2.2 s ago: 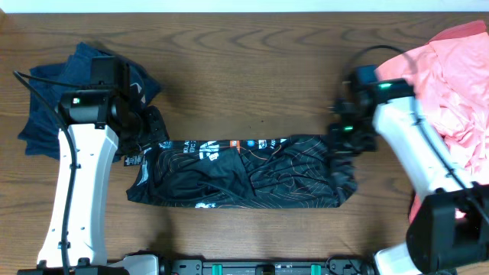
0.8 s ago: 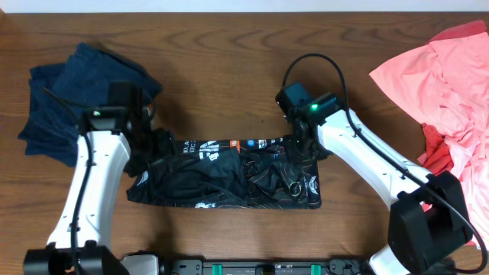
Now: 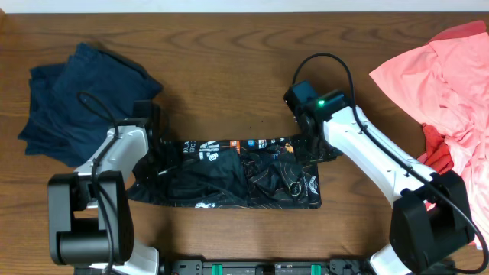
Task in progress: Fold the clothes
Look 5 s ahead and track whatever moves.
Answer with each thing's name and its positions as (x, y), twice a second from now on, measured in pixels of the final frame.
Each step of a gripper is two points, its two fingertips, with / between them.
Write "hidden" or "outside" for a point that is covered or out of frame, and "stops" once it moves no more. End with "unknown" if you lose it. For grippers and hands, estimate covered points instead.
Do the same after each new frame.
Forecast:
black printed jersey: (227, 174) (223, 175) (224, 175) (246, 175) (252, 175) (255, 175) (257, 174) stops
robot's left gripper: (152, 178)/(173, 171) (163, 173)/(164, 173) (152, 163)/(153, 163) (236, 159)/(237, 159) (265, 157)/(282, 159) (204, 145)/(227, 140) (185, 150)/(206, 140) (171, 148)/(191, 135) (171, 148)/(191, 135) (175, 151)/(196, 140) (202, 157)/(227, 150)
robot's right gripper: (308, 161)/(320, 159) (341, 154)/(352, 155) (370, 152)/(381, 154) (373, 152)/(384, 154) (367, 152)/(379, 154) (323, 146)/(333, 145) (254, 166)/(269, 155) (247, 171)/(257, 165) (248, 171)/(250, 170) (299, 180)/(299, 180) (319, 192)/(323, 192)

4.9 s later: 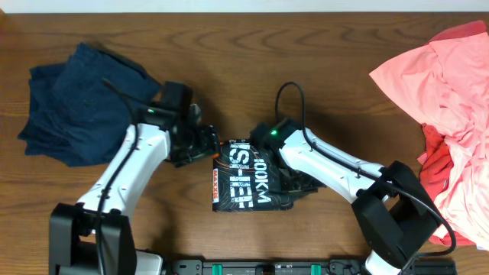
black printed jersey: (259, 175) (261, 174) (232, 144) (177, 105) (103, 95) (102, 95) stops
robot's left gripper: (198, 157)/(222, 149) (209, 158)/(232, 151) (225, 152)/(227, 152) (129, 63)/(130, 62) (33, 110)/(53, 88) (82, 96)/(106, 73) (163, 155)/(200, 151) (161, 155)/(201, 157) (129, 179)/(174, 186) stops
robot's right gripper: (314, 191)/(317, 191) (331, 184)/(336, 184) (361, 164)/(368, 166) (376, 163)/(383, 165) (375, 163)/(383, 165) (323, 115)/(355, 120) (322, 150)/(358, 156) (341, 139)/(381, 146) (364, 188)/(407, 195) (364, 194)/(407, 202) (361, 171)/(403, 173)

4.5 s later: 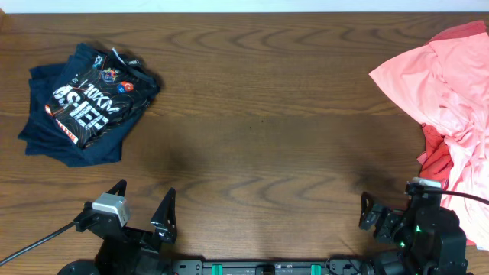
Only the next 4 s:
robot's left gripper: (127, 181)/(172, 188) (127, 181)/(173, 188) (127, 181)/(173, 188) (127, 181)/(173, 188) (127, 182)/(173, 189) (118, 181)/(159, 172) (127, 159)/(165, 152) stops
robot's right gripper: (364, 194)/(407, 202) (361, 171)/(403, 173) (350, 155)/(393, 151) stops

